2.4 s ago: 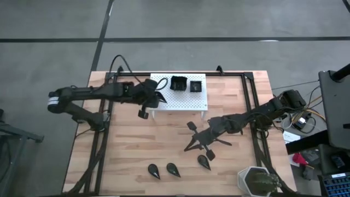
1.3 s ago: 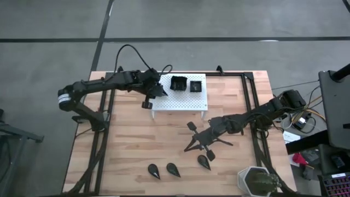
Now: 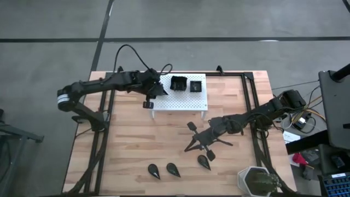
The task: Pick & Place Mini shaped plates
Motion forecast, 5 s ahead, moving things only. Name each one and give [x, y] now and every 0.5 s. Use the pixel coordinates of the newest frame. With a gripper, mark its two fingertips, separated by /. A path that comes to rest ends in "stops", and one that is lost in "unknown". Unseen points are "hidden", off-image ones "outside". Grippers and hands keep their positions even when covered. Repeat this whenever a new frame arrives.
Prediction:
robot's left gripper: [159, 92]/[159, 93] [160, 96]/[160, 98] [165, 116]/[165, 118] [165, 135]/[164, 137] [163, 142]/[162, 144] stops
robot's right gripper: [184, 151]/[184, 151] [185, 151]/[185, 151] [195, 155]/[195, 155] [205, 156]/[206, 154] [208, 158]/[210, 156] [207, 163]/[209, 161] [206, 164]/[207, 162] [204, 162]/[206, 161] [205, 163]/[206, 162] [204, 161]/[204, 161] [202, 160]/[202, 160]

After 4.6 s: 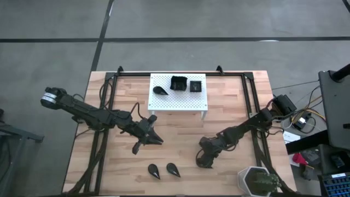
black teardrop-shaped mini plate: [204, 163] [200, 162] [193, 154] [190, 151] [189, 150] [190, 149] [190, 149] [190, 149] [188, 147] [180, 144] [171, 138]
robot's left gripper: [163, 141]/[162, 143] [164, 138]/[163, 140] [168, 140]/[167, 144] [178, 144]/[177, 148] [183, 148]/[181, 152] [185, 148]/[183, 151] [184, 149]/[183, 151] [183, 150]/[183, 150] [182, 150]/[182, 150] [178, 150]/[178, 150] [165, 143]/[165, 143]
robot's right gripper: [204, 161]/[204, 161] [200, 160]/[200, 160] [193, 153]/[193, 153] [190, 147]/[190, 147] [189, 147]/[190, 147] [190, 147]/[190, 147] [190, 147]/[190, 147] [190, 148]/[190, 148] [189, 147]/[189, 146] [189, 148]/[190, 145] [189, 146]/[189, 142]

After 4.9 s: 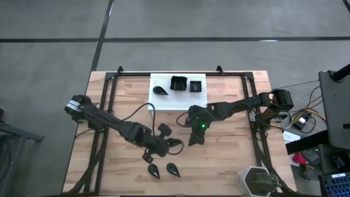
black teardrop-shaped mini plate: [172, 143] [166, 120] [160, 98] [159, 94] [158, 91] [157, 85] [158, 86] stops
robot's left gripper: [167, 146]/[167, 146] [158, 120]/[158, 120] [152, 100]/[152, 100] [152, 98]/[152, 98] [150, 92]/[150, 92] [151, 89]/[151, 89] [154, 90]/[154, 90] [155, 91]/[155, 92] [152, 89]/[152, 90] stops

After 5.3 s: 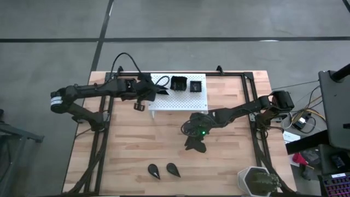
robot's left gripper: [149, 91]/[149, 91] [150, 88]/[150, 88] [150, 83]/[150, 83] [152, 86]/[152, 86] [156, 90]/[156, 90] [156, 91]/[156, 91] [157, 89]/[157, 89] [159, 98]/[159, 99] [160, 121]/[159, 126] [159, 137]/[158, 142] [158, 142]/[156, 147]
robot's right gripper: [186, 150]/[185, 146] [185, 149]/[185, 146] [185, 149]/[185, 146] [185, 149]/[185, 146] [186, 148]/[185, 146] [186, 148]/[185, 146] [185, 148]/[185, 145] [185, 149]/[185, 147] [184, 155]/[185, 152] [177, 168]/[178, 166] [177, 172]/[178, 170]

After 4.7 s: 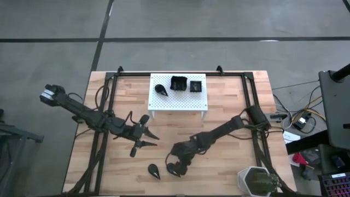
robot's left gripper: [159, 139]/[157, 144] [157, 143]/[155, 148] [157, 143]/[155, 148] [158, 143]/[156, 148] [158, 143]/[156, 148] [158, 143]/[156, 149] [158, 143]/[156, 149] [158, 143]/[156, 148] [158, 144]/[156, 149] [158, 144]/[156, 149] [154, 150]/[152, 155]
robot's right gripper: [176, 172]/[177, 171] [177, 171]/[178, 169] [175, 171]/[176, 169] [174, 170]/[175, 169] [174, 169]/[175, 167] [174, 169]/[175, 167] [174, 169]/[175, 168] [173, 169]/[175, 168] [174, 169]/[174, 168] [173, 168]/[173, 167] [176, 161]/[176, 161]

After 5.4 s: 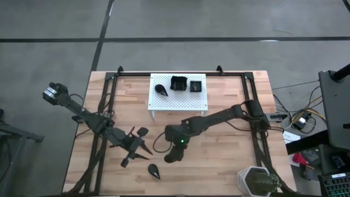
black teardrop-shaped mini plate: [172, 158] [173, 159] [172, 153] [171, 152] [168, 152] [166, 152] [165, 150] [164, 149] stops
robot's left gripper: [152, 155]/[149, 160] [151, 156]/[148, 161] [156, 158]/[153, 162] [164, 156]/[162, 161] [164, 157]/[162, 161] [161, 152]/[160, 157] [163, 151]/[162, 156] [164, 150]/[163, 155] [164, 150]/[163, 153] stops
robot's right gripper: [175, 156]/[175, 156] [176, 156]/[176, 156] [175, 152]/[175, 152] [174, 150]/[174, 150] [173, 152]/[173, 152] [168, 150]/[168, 150] [167, 148]/[167, 148] [166, 147]/[166, 147] [165, 146]/[165, 146] [165, 147]/[165, 147] [164, 143]/[164, 140]

